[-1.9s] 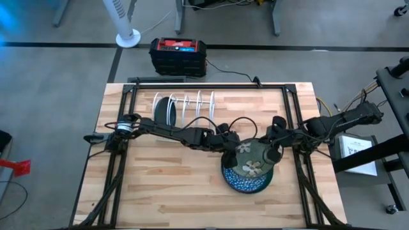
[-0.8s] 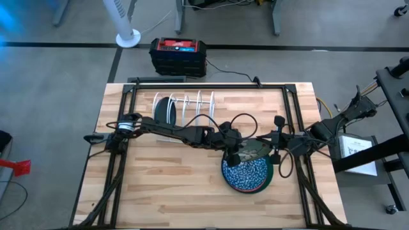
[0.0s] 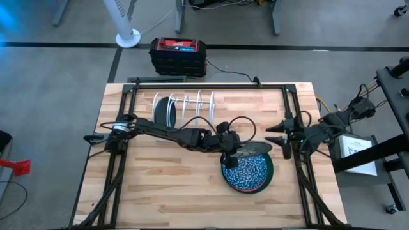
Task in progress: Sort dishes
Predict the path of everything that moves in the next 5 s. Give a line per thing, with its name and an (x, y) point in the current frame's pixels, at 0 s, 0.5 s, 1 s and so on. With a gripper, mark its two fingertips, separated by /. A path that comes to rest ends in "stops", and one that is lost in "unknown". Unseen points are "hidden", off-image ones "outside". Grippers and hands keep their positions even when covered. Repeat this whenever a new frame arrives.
green floral plate: (250, 150) (231, 131) (194, 95) (187, 95) (179, 96) (174, 97) (175, 102) (176, 106) (177, 109) (178, 112) (179, 116)
robot's left gripper: (241, 143)/(242, 145) (221, 129)/(222, 131) (184, 99)/(186, 100) (166, 95)/(168, 96) (166, 98)/(168, 99) (165, 103)/(167, 104) (166, 108)/(168, 109) (169, 112)/(171, 112) (170, 115)/(172, 115) (171, 118)/(173, 118) (173, 121)/(175, 121)
robot's right gripper: (265, 137)/(266, 130) (275, 129)/(276, 122) (268, 133)/(270, 126) (265, 134)/(267, 127) stops

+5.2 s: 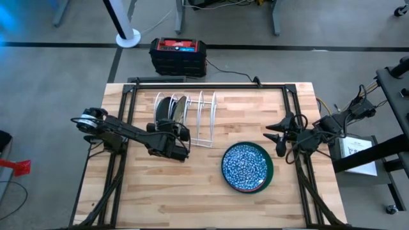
robot's left gripper: (173, 121)/(175, 121) (173, 121)/(175, 122) (173, 121)/(175, 121) (174, 121)/(176, 122) (174, 122)/(177, 122) (171, 122)/(178, 123) (172, 120)/(180, 122) (168, 122)/(176, 124) (172, 119)/(180, 122) (180, 116)/(185, 119) (182, 118)/(182, 118)
robot's right gripper: (264, 134)/(266, 128) (263, 134)/(266, 128) (263, 135)/(266, 128) (263, 135)/(266, 128) (263, 135)/(266, 128) (263, 135)/(266, 128) (263, 135)/(266, 128) (263, 135)/(266, 128) (258, 137)/(260, 131) (238, 144)/(240, 137) (224, 135)/(224, 135)

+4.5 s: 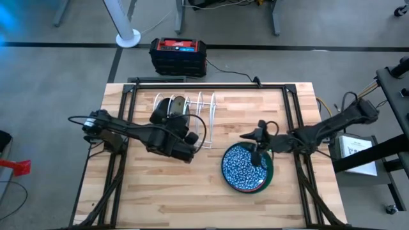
robot's left gripper: (180, 116)/(185, 119) (182, 118)/(182, 118) (182, 116)/(182, 116) (182, 116)/(182, 116) (182, 115)/(182, 115) (182, 115)/(182, 115) (194, 133)/(194, 133) (216, 159)/(216, 159) (225, 163)/(225, 163) (228, 164)/(228, 164) (230, 164)/(230, 164)
robot's right gripper: (238, 144)/(240, 137) (224, 135)/(224, 135) (213, 136)/(213, 136) (209, 131)/(209, 131) (212, 124)/(212, 124) (214, 126)/(214, 126) (240, 137)/(240, 137) (256, 145)/(256, 145) (261, 153)/(263, 150) (259, 155)/(262, 150) (255, 160)/(257, 155)

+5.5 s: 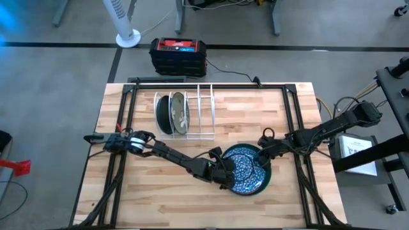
blue patterned plate: (243, 170) (243, 172) (243, 172) (243, 171) (244, 172) (245, 173) (246, 173) (246, 171) (245, 165) (243, 161) (243, 161)
robot's left gripper: (231, 163)/(231, 163) (233, 163)/(233, 163) (234, 163)/(234, 163) (233, 164)/(233, 164) (235, 164)/(235, 164) (235, 165)/(235, 165) (235, 165)/(235, 165) (242, 165)/(242, 165) (238, 152)/(238, 152) (227, 148)/(227, 148) (221, 165)/(221, 165)
robot's right gripper: (253, 160)/(255, 156) (253, 158)/(253, 157) (253, 157)/(254, 157) (253, 157)/(254, 155) (253, 156)/(253, 156) (254, 156)/(254, 156) (255, 157)/(255, 157) (255, 154)/(255, 154) (253, 148)/(253, 148) (252, 142)/(252, 142) (253, 146)/(253, 146)

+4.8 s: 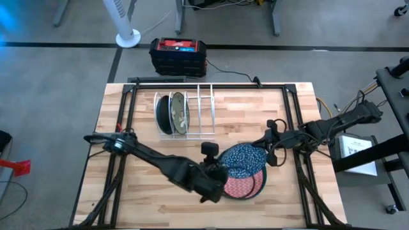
blue patterned plate: (243, 161) (243, 162) (243, 162) (242, 161) (240, 157) (240, 158) (236, 157) (236, 156) (230, 155) (214, 144) (203, 128)
robot's left gripper: (223, 162)/(223, 162) (226, 162)/(226, 162) (222, 159)/(222, 159) (211, 152)/(211, 152) (221, 158)/(222, 165) (218, 153)/(221, 162) (222, 156)/(224, 164) (222, 155)/(223, 156) (217, 154)/(217, 155) (200, 145)/(201, 146) (193, 134)/(194, 135)
robot's right gripper: (253, 144)/(253, 144) (252, 146)/(252, 146) (252, 146)/(252, 146) (250, 144)/(250, 144) (249, 142)/(249, 142) (248, 144)/(248, 144) (247, 142)/(247, 142) (247, 143)/(247, 142) (248, 144)/(248, 137) (256, 139)/(257, 130) (254, 141)/(255, 133)

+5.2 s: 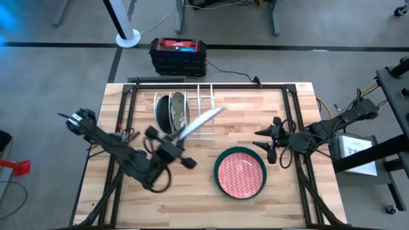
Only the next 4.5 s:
blue patterned plate: (201, 123) (182, 104) (183, 95) (185, 92) (188, 95) (192, 100) (197, 105) (200, 109) (201, 111) (202, 112)
robot's left gripper: (186, 126)/(187, 126) (165, 107)/(165, 107) (171, 95)/(172, 96) (173, 92)/(174, 92) (176, 94)/(177, 94) (183, 98)/(183, 98) (188, 103)/(189, 103) (191, 106)/(191, 106) (194, 108)/(194, 108) (195, 111)/(196, 111)

